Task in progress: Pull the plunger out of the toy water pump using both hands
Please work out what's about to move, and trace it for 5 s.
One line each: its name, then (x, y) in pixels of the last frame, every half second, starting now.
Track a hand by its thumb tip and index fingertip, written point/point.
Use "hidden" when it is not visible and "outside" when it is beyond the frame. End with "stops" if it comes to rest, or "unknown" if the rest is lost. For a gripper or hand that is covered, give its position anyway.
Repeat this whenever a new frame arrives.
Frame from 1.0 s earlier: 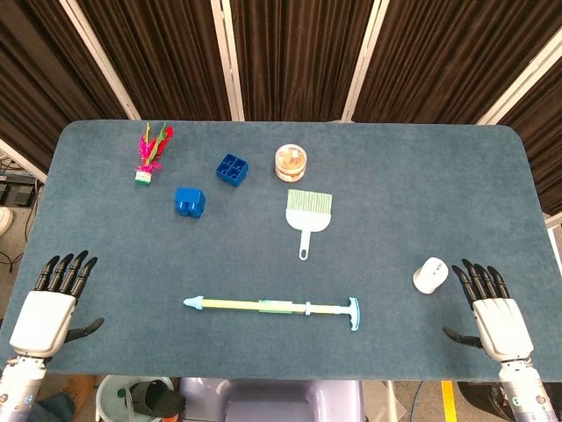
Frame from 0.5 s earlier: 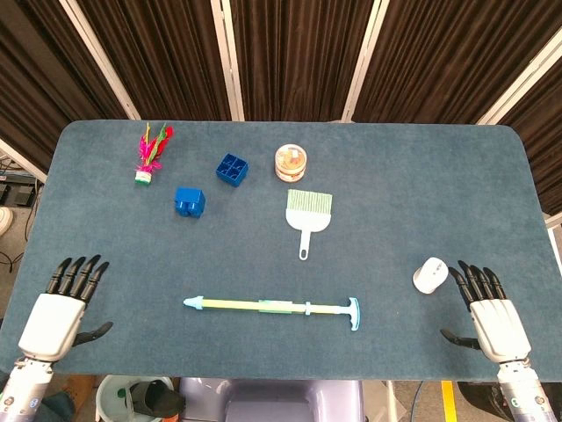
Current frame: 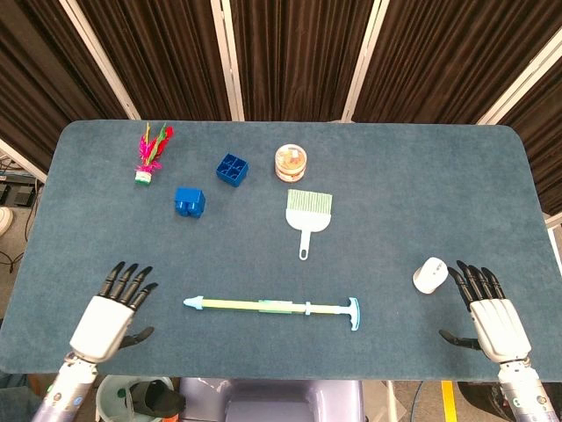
blue and yellow toy water pump: (272, 307) (272, 307) (272, 307) (273, 304) (271, 304) (270, 295) (276, 300) (290, 308) (295, 310) (296, 312) (299, 308)
left robot hand: (154, 328)/(157, 284) (193, 321)/(196, 288) (216, 315)/(221, 289) (221, 307)/(226, 285) (219, 305)/(222, 285) (217, 308)/(220, 285) (223, 313)/(228, 290) (235, 319)/(241, 297) stops
right robot hand: (439, 331)/(448, 267) (443, 327)/(453, 263) (446, 324)/(456, 260) (449, 321)/(460, 258) (449, 319)/(461, 256) (439, 330)/(447, 266) (406, 322)/(404, 286) (378, 316)/(373, 286) (366, 319)/(362, 291) (363, 319)/(364, 296) (375, 310)/(376, 288)

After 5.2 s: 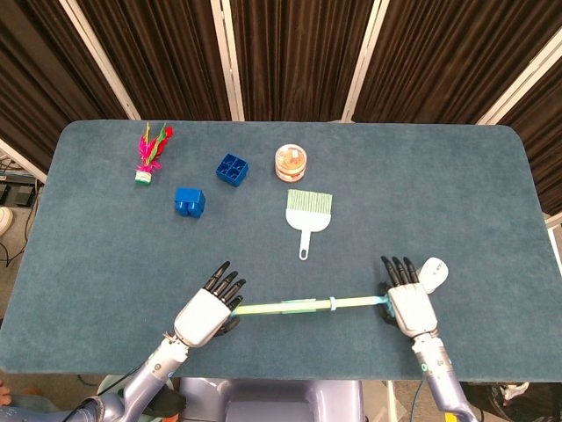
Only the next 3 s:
blue and yellow toy water pump: (300, 306) (309, 306) (314, 306) (315, 305) (319, 301) (326, 294) (325, 304)
left robot hand: (239, 318)/(242, 297) (235, 326)/(237, 306) (226, 336)/(229, 317) (219, 347)/(221, 327) (212, 349)/(213, 333) (206, 344)/(207, 335) (192, 334)/(202, 298)
right robot hand: (380, 306)/(381, 284) (399, 289)/(403, 270) (417, 271)/(423, 254) (423, 258)/(429, 241) (427, 250)/(435, 233) (437, 246)/(445, 229) (438, 275)/(438, 227)

